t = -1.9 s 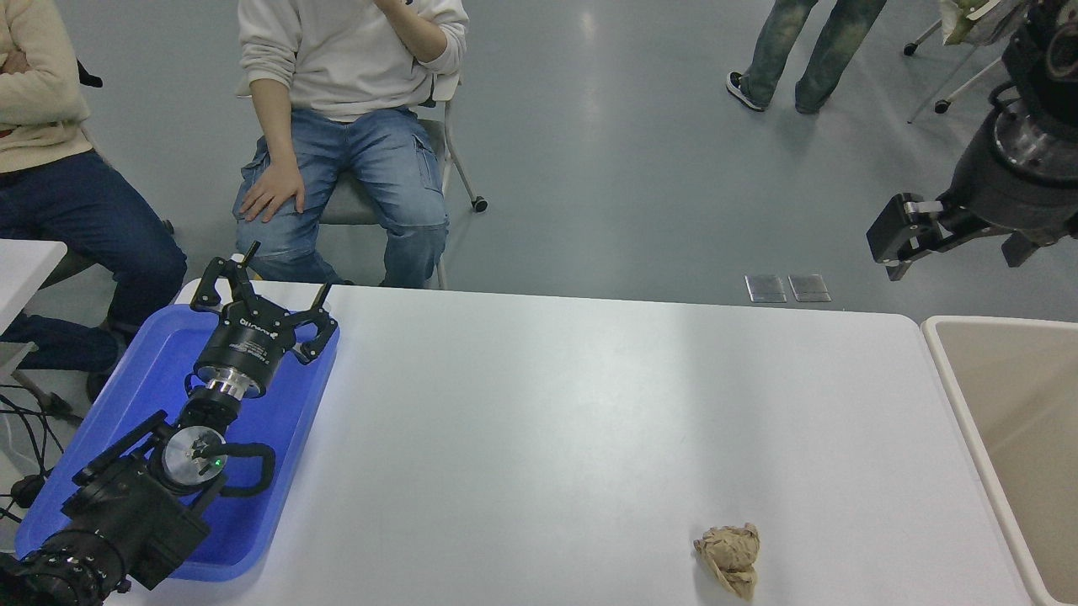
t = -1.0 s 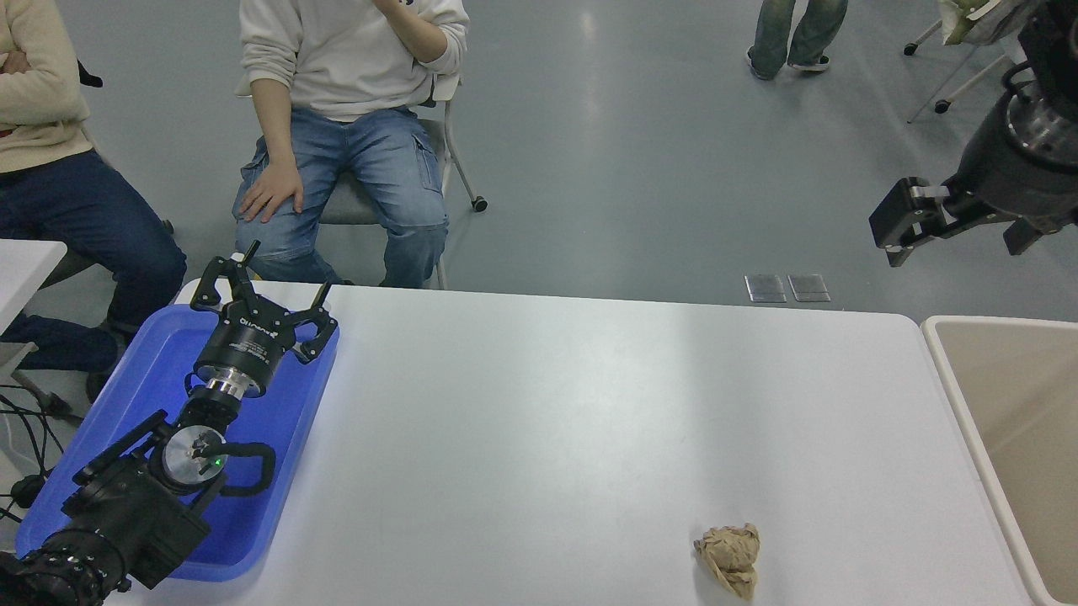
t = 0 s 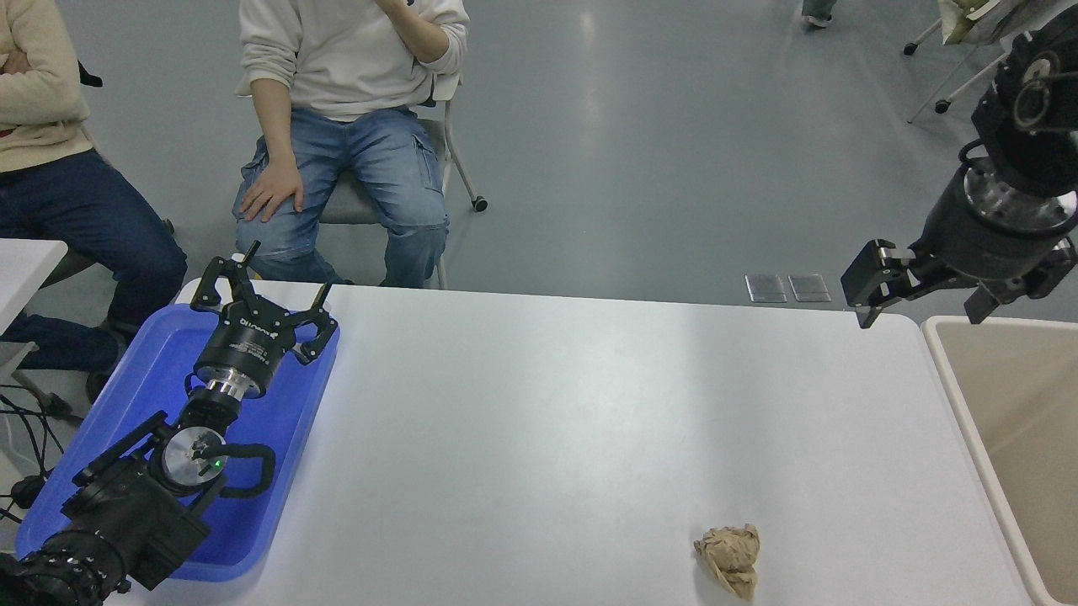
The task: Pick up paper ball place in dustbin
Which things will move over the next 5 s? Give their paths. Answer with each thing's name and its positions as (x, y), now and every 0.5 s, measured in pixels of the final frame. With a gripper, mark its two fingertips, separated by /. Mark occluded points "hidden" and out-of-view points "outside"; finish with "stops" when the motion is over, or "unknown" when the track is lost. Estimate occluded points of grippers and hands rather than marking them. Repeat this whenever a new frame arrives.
crumpled brown paper ball: (729, 559) (729, 559) (729, 559) (729, 559) (729, 559) (732, 560) (735, 567) (744, 579) (780, 556) (841, 449) (901, 312)
robot's right gripper: (870, 315)/(972, 312) (817, 418)/(906, 419) (754, 490)/(833, 494) (711, 523)/(784, 525) (701, 544)/(771, 545) (706, 547)/(775, 548) (714, 560)/(762, 561) (739, 572)/(739, 572) (779, 545)/(779, 545) (832, 462)/(832, 462) (897, 293)/(897, 293)

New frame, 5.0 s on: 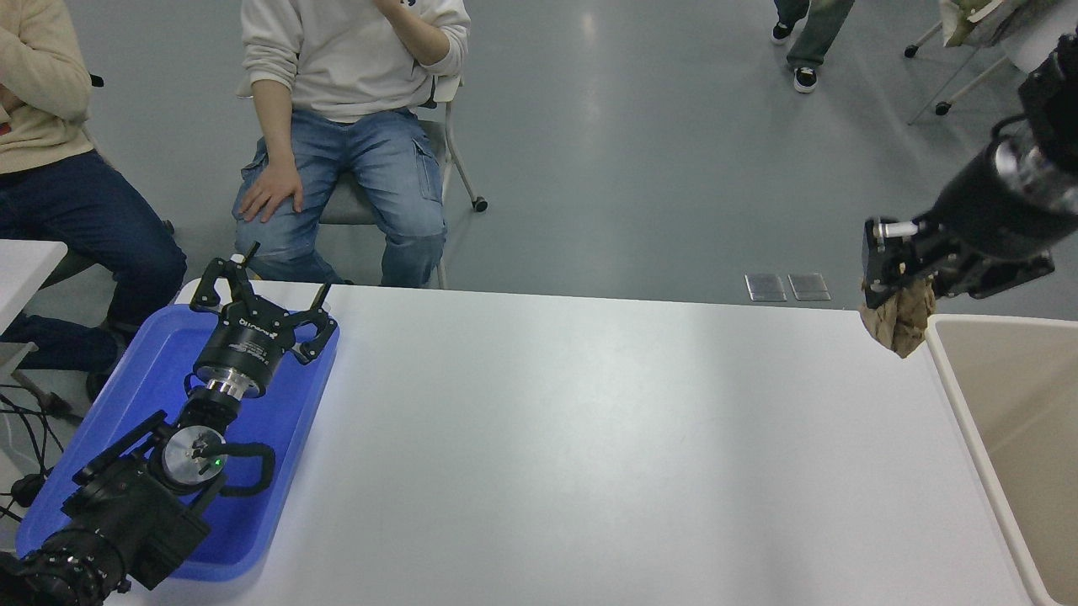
crumpled brown paper ball: (899, 313) (976, 270) hidden hidden hidden hidden hidden hidden hidden hidden hidden
robot's right gripper: (896, 296)/(896, 296) (967, 255)/(967, 255) outside outside outside outside outside outside outside (1070, 404)/outside (1019, 351)/(1045, 416)

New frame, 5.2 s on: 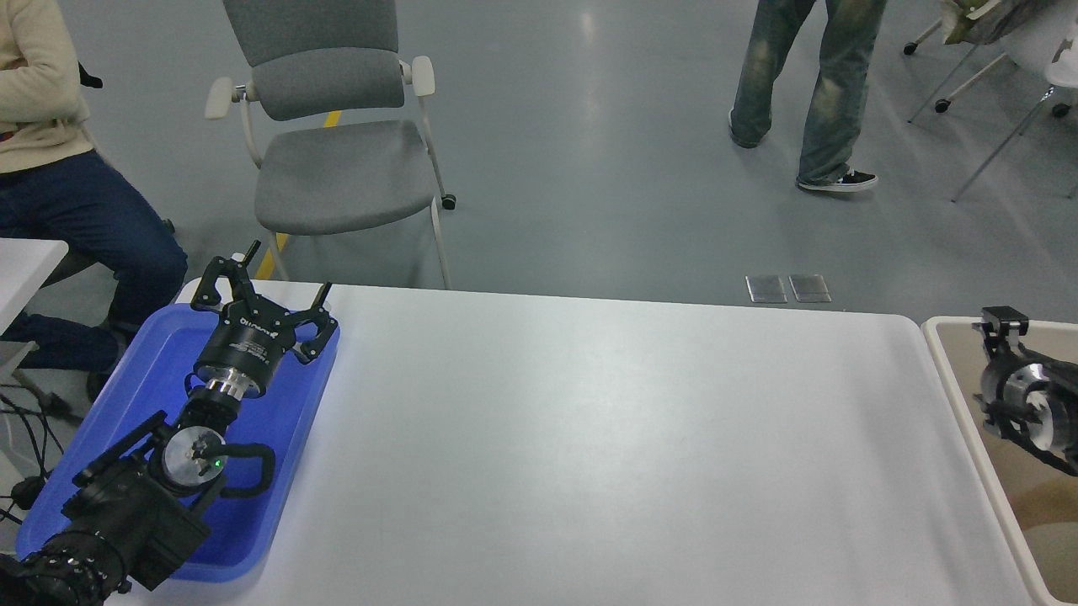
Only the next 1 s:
robot's right gripper: (985, 332)/(988, 397) (915, 275)/(879, 331) (870, 262)/(815, 306)

